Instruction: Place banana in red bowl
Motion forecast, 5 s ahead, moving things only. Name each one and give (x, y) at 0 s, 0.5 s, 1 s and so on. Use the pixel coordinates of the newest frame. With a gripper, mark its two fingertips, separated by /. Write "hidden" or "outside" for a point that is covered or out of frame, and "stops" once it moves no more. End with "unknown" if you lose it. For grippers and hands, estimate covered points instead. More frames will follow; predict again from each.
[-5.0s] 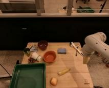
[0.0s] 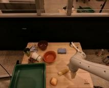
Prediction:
robot's right gripper: (73, 78)/(68, 66) (73, 78)/(67, 66) (72, 78)/(66, 66) (72, 78)/(65, 66) (72, 78)/(65, 67) (71, 78)/(65, 66) (71, 77)/(65, 66) (71, 77)/(66, 66) (71, 76)/(66, 66) (71, 74)/(67, 67) (70, 71)/(69, 69)

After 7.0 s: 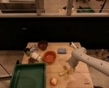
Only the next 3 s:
yellow banana: (65, 72) (65, 72) (65, 72) (65, 72) (66, 69) (67, 66) (68, 63)
robot's right gripper: (72, 74)/(66, 63) (70, 76)/(65, 64) (68, 76)/(64, 67) (66, 73)/(65, 71) (67, 69)/(67, 69) (69, 65)/(69, 64) (70, 62)/(69, 61)

